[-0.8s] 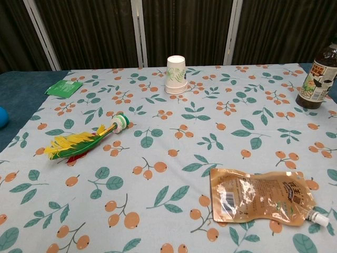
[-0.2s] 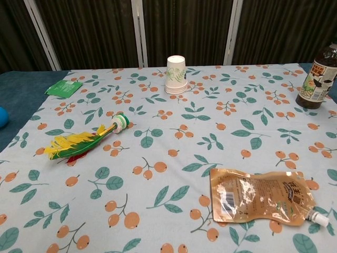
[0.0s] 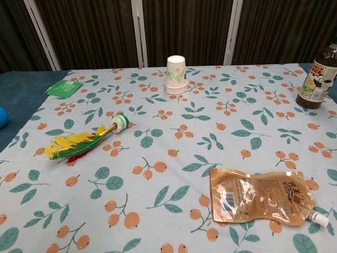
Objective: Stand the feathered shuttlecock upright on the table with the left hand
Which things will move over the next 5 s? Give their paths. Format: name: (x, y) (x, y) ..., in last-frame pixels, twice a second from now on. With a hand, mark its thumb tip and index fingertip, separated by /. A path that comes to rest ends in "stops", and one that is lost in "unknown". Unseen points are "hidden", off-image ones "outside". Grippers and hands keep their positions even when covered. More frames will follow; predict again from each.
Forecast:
colorful feathered shuttlecock: (87, 140) (87, 140) (87, 140) (87, 140) (87, 140) (87, 140) (87, 140) (87, 140) (88, 137) (90, 133) (91, 124)
left robot hand: outside outside (23, 141)/(25, 123) (36, 149)/(35, 134) (44, 155)/(43, 143) (50, 155)/(48, 145) (50, 154)/(49, 144) (52, 158)/(50, 144) (53, 154)/(52, 141) (53, 145)/(53, 136) (56, 127)/(55, 120)

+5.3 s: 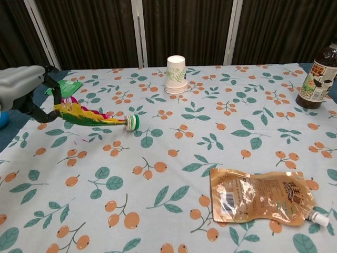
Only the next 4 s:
colorful feathered shuttlecock: (92, 116) (88, 106) (74, 104) (84, 100) (86, 106) (88, 110) (90, 112) (106, 111) (110, 114)
left robot hand: (58, 113)/(58, 105) (59, 87)/(59, 80) (62, 75)/(62, 68) (66, 72)/(66, 64) (71, 77)/(71, 69) (75, 81)/(75, 73) (78, 83)/(78, 75) (76, 79)/(90, 39) outside

